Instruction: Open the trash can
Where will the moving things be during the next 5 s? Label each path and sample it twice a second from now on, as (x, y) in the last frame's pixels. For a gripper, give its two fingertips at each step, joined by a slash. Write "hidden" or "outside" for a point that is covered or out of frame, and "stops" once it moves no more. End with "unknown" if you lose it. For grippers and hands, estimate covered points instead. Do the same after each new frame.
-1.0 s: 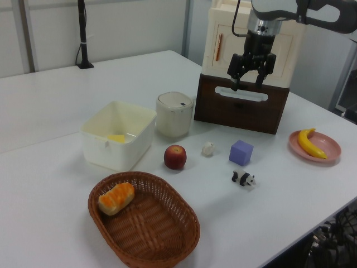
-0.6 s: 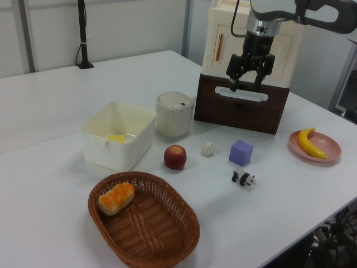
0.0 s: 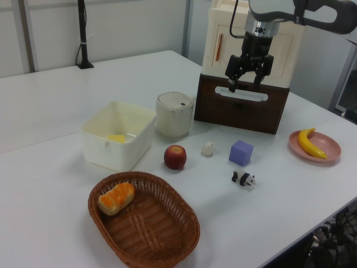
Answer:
gripper: (254, 89)/(232, 91) (242, 88)/(230, 90) (222, 84)/(222, 84) (208, 87)/(208, 87) (199, 84)/(198, 84) (194, 86)/(194, 86) (191, 88)/(191, 88) (187, 92)/(187, 92) (185, 92)/(184, 92) (185, 96)/(185, 96) (182, 97)/(182, 97)

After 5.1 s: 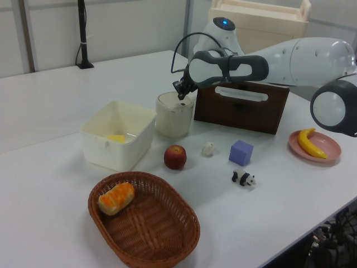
white trash can lid: (175, 100) (175, 100) (175, 100) (175, 100) (175, 100) (175, 100) (174, 96) (170, 86) (170, 83) stops
gripper: (181, 98)/(181, 98) (181, 98)/(180, 98) (182, 100)/(181, 100) (182, 100)/(182, 100) (183, 102)/(183, 102) (183, 103)/(183, 103) (186, 95)/(186, 95) (191, 73)/(191, 73) (199, 89)/(194, 89) (216, 93)/(195, 96) (241, 87)/(219, 91)

